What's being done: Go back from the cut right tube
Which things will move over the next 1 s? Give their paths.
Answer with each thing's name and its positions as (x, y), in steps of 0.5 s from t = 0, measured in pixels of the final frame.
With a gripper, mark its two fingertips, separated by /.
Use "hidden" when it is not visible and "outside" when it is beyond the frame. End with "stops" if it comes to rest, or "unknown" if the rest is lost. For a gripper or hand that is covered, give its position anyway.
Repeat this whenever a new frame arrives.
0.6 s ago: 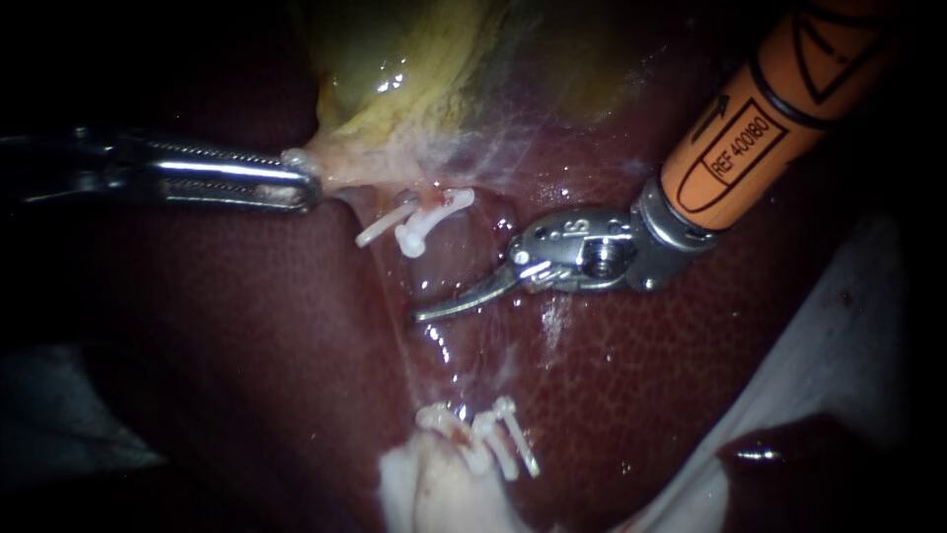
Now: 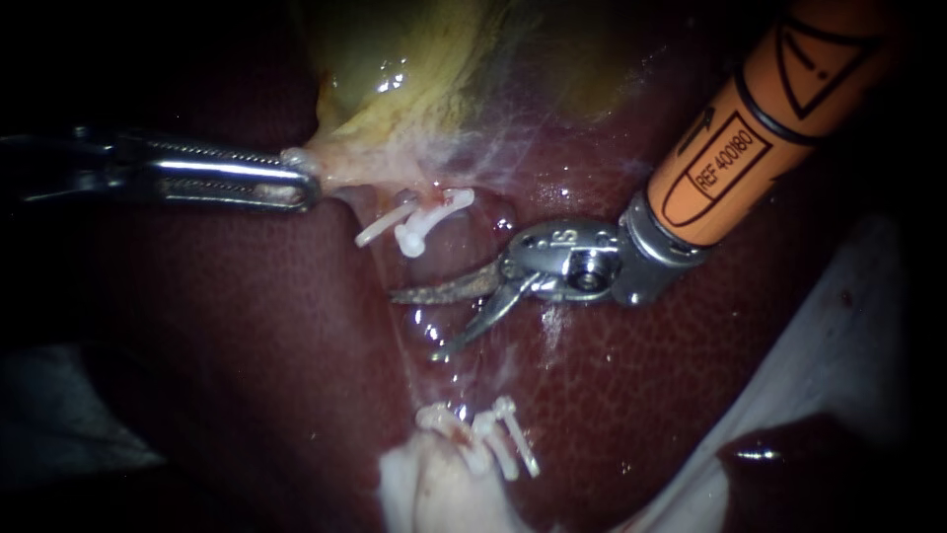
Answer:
right gripper: (391, 296)/(432, 357) (483, 280)/(501, 355) (560, 259)/(565, 344)

